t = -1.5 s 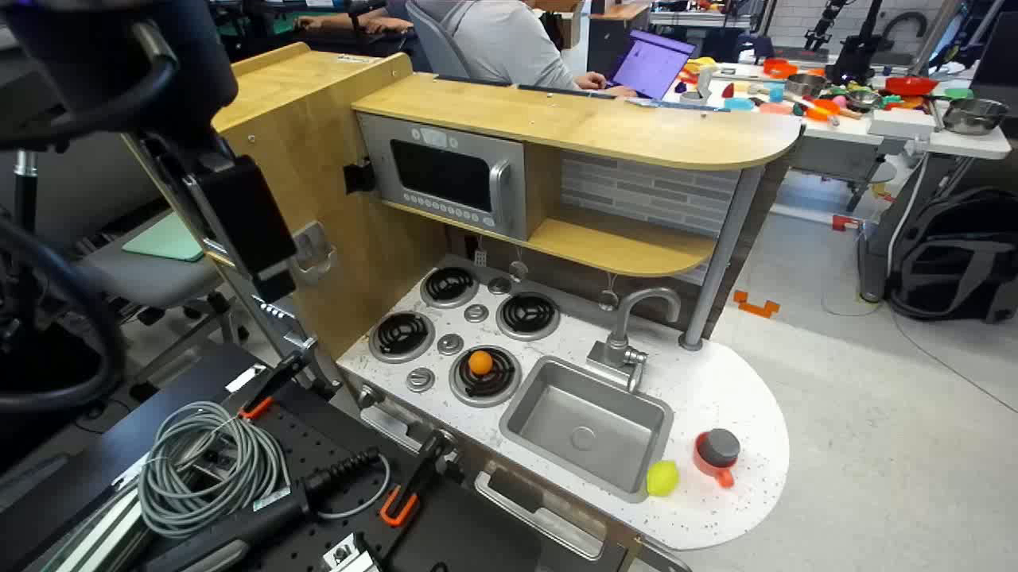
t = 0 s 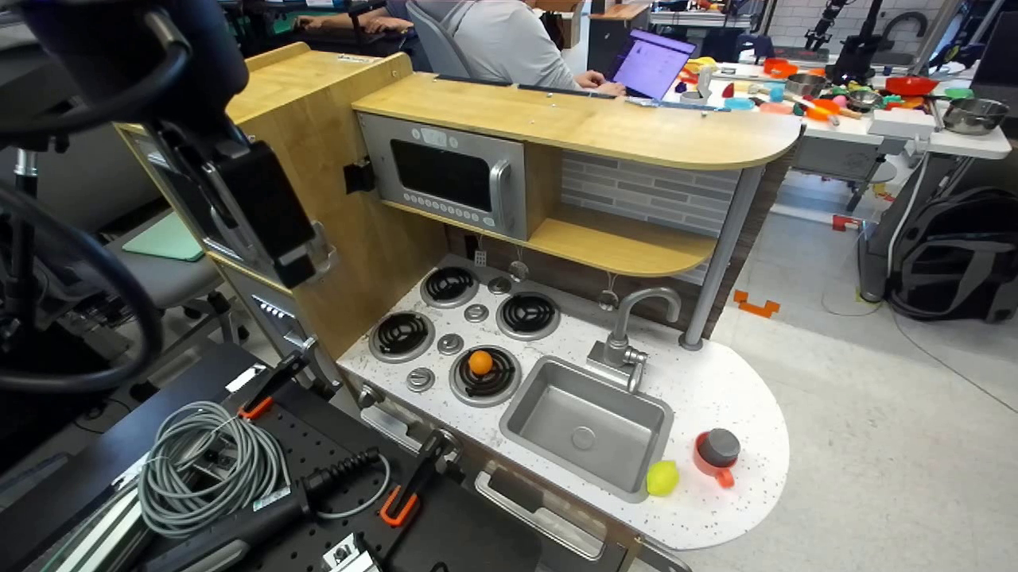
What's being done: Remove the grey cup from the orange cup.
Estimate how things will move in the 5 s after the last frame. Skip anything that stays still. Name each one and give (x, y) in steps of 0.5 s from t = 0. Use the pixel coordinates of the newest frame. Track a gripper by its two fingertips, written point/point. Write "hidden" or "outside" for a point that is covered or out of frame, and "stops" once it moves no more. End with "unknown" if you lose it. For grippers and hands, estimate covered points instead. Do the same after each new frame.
gripper: (302, 279)/(246, 226) (512, 379)/(439, 311) (743, 570)/(645, 457) outside/(728, 545) outside/(760, 513) (837, 508)/(759, 449) (800, 478)/(728, 428) (793, 469)/(725, 424) (777, 459)/(712, 420) (761, 455)/(699, 419) (754, 458)/(693, 423)

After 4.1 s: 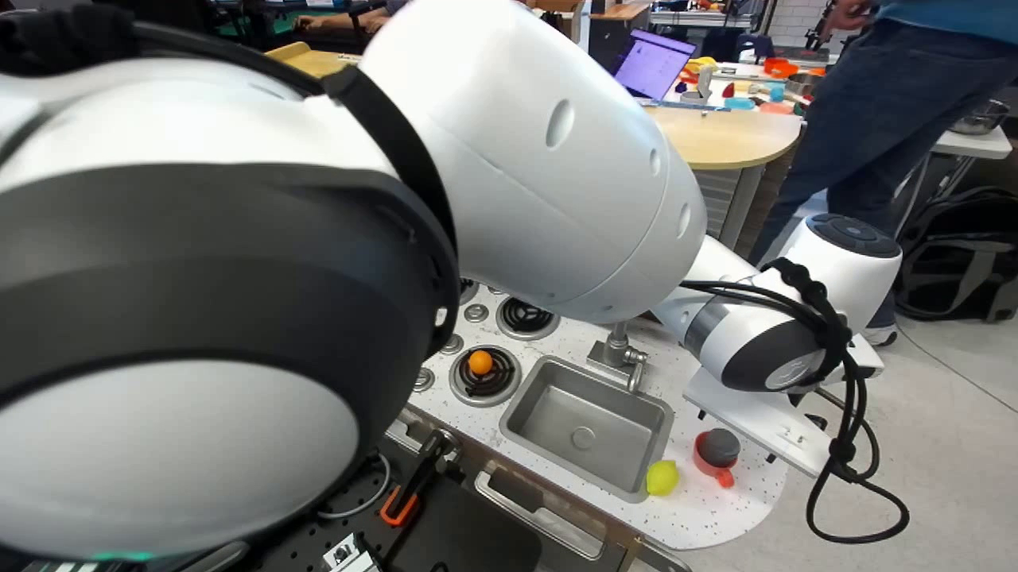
grey cup: (719, 448) (719, 448) (720, 448) (724, 444) (732, 440) (741, 436) (743, 494) (731, 527) (717, 519) (704, 505) (700, 505)
gripper: (771, 456)/(707, 418) (760, 456)/(699, 421) (749, 457)/(693, 425) (740, 443)/(716, 429) (761, 430)/(739, 419) (763, 427)/(740, 415) (775, 487)/(750, 471) (754, 535)/(730, 518) (746, 511)/(722, 495) (726, 502)/(702, 485) (771, 513)/(709, 470)

